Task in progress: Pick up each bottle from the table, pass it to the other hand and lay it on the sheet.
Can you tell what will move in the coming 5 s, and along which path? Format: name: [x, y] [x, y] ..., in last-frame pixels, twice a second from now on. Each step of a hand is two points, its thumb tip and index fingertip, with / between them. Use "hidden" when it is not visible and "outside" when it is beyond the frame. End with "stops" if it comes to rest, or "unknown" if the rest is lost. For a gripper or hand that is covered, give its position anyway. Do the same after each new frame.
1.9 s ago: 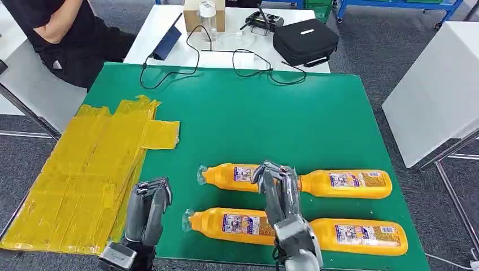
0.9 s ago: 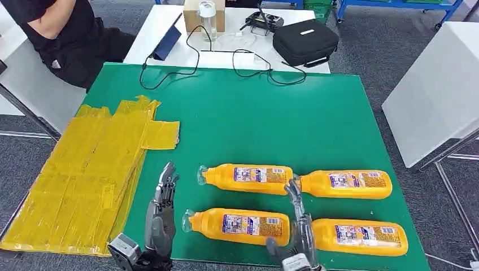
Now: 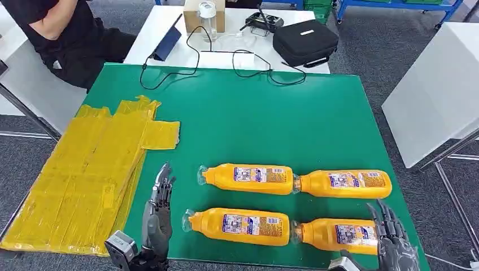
left robot hand: [153, 216]/[166, 165] [151, 217]/[165, 166] [153, 217]/[167, 167] [155, 216]/[170, 169] [155, 215]/[169, 169] [154, 215]/[167, 168] [152, 214]/[165, 168] [151, 212]/[165, 166] [151, 209]/[164, 163] [147, 211]/[159, 165] [142, 214]/[152, 167]
right robot hand: [344, 252]/[369, 204] [358, 264]/[381, 216] [360, 266]/[385, 220] [359, 266]/[387, 223] [356, 264]/[381, 222] [352, 262]/[374, 219] [350, 262]/[373, 220] [350, 262]/[372, 221] [349, 262]/[371, 222] [345, 260]/[365, 219] [341, 257]/[358, 215]

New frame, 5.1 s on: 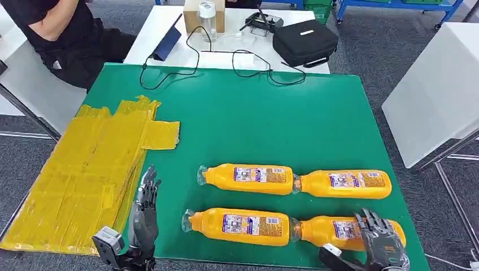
orange juice bottle: [350, 234] [354, 234] [355, 234] [389, 237] [417, 230] [371, 200] [240, 161] [217, 166] [203, 168] [174, 175] [155, 182]
orange juice bottle: [239, 226] [239, 226] [239, 226] [231, 226] [222, 226] stops
left robot hand: [141, 214]/[151, 168] [133, 216]/[143, 169] [129, 218]/[140, 170] [132, 216]/[135, 170] [143, 214]/[132, 172] [161, 212]/[141, 172] [176, 199]/[166, 159] [181, 198]/[174, 159] [183, 194]/[176, 156] [178, 193]/[172, 155] [172, 196]/[164, 156]
right robot hand: [341, 256]/[356, 214] [345, 252]/[360, 218] [347, 250]/[362, 219] [384, 257]/[402, 222] [412, 254]/[435, 216] [364, 224]/[390, 191] [240, 183]/[256, 154] [223, 188]/[234, 159] [215, 191]/[221, 162] [189, 196]/[195, 165] [173, 202]/[180, 169]

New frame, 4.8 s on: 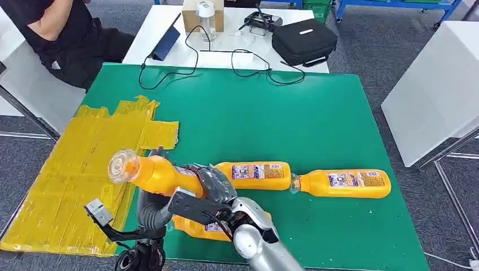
orange juice bottle: [162, 177] [145, 189] [138, 195] [136, 201] [139, 200] [123, 199] [104, 198] [90, 196] [103, 195] [133, 191] [135, 184]
orange juice bottle: [222, 226] [222, 226] [220, 231] [219, 237] [219, 233] stops
left robot hand: [174, 195]/[168, 153] [168, 197]/[156, 160] [162, 200]/[153, 171] [159, 204]/[157, 185] [159, 202]/[157, 182] [147, 199]/[136, 180] [126, 204]/[124, 180] [110, 209]/[115, 179] [121, 209]/[123, 175] [148, 207]/[142, 163] [157, 196]/[143, 156]
right robot hand: [177, 198]/[184, 165] [167, 207]/[173, 175] [161, 213]/[166, 181] [159, 218]/[165, 186] [169, 221]/[174, 179] [190, 216]/[199, 171] [204, 235]/[203, 188] [217, 259]/[208, 206] [228, 256]/[217, 203] [231, 246]/[218, 194] [230, 247]/[221, 199]

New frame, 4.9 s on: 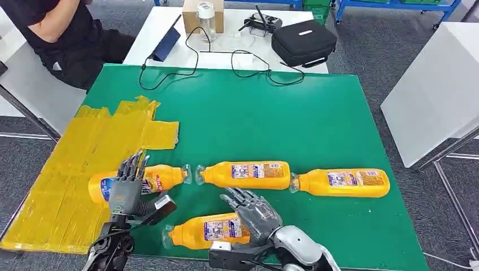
orange juice bottle: [138, 183] [124, 187] [118, 200] [115, 206] stops
orange juice bottle: [219, 231] [219, 229] [219, 227] [221, 225] [218, 205] [208, 190] [193, 186] [178, 182] [157, 193] [153, 198] [136, 185]
left robot hand: [159, 198]/[148, 155] [146, 190]/[124, 158] [108, 185]/[80, 155] [92, 183]/[68, 150] [87, 185]/[85, 151] [106, 189]/[111, 151] [139, 191]/[134, 148] [171, 194]/[157, 144] [159, 193]/[153, 154] [157, 198]/[158, 168] [149, 189]/[144, 156]
right robot hand: [231, 246]/[221, 197] [229, 248]/[224, 207] [228, 246]/[228, 209] [230, 244]/[232, 208] [240, 230]/[233, 189] [236, 219]/[224, 176] [220, 214]/[211, 175] [204, 209]/[197, 173] [186, 224]/[182, 181] [183, 228]/[177, 184] [184, 224]/[183, 177]

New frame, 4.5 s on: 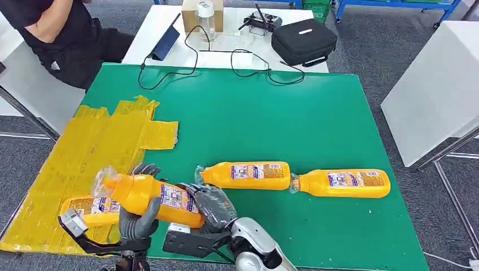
orange juice bottle: [114, 208] [112, 208] [110, 207] [109, 207] [109, 208] [102, 210] [88, 214] [85, 218] stops
orange juice bottle: [153, 198] [136, 185] [118, 173] [108, 163] [123, 162] [139, 169] [146, 148] [148, 143] stops
left robot hand: [157, 198]/[158, 168] [149, 189]/[144, 156] [141, 180]/[130, 144] [137, 173]/[122, 134] [147, 175]/[141, 135] [167, 190]/[163, 150] [177, 180]/[170, 146] [164, 178]/[146, 139] [80, 193]/[46, 136] [61, 197]/[32, 133] [85, 193]/[75, 131]
right robot hand: [183, 228]/[177, 184] [184, 224]/[183, 177] [185, 220]/[189, 171] [187, 216]/[194, 165] [193, 209]/[197, 161] [188, 210]/[184, 159] [185, 210]/[183, 162] [193, 208]/[195, 162] [232, 205]/[241, 161] [249, 204]/[261, 162] [250, 204]/[264, 164]

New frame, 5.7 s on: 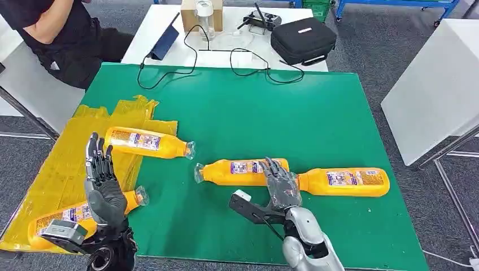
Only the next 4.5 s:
orange juice bottle: [244, 172] [244, 174] [244, 174] [244, 171] [243, 174] [243, 173] [242, 164] [241, 153] [228, 157] [205, 171]
left robot hand: [96, 195]/[95, 133] [96, 195]/[96, 134] [97, 195]/[98, 138] [91, 195]/[95, 138] [88, 194]/[93, 137] [86, 191]/[92, 136] [110, 193]/[113, 148] [141, 197]/[140, 163] [161, 199]/[160, 170] [175, 199]/[174, 171]
right robot hand: [246, 198]/[260, 162] [245, 196]/[259, 160] [245, 191]/[259, 157] [246, 186]/[258, 154] [247, 186]/[254, 159] [247, 186]/[253, 161] [251, 184]/[257, 154] [257, 181]/[262, 143] [246, 187]/[250, 147] [226, 198]/[228, 161]

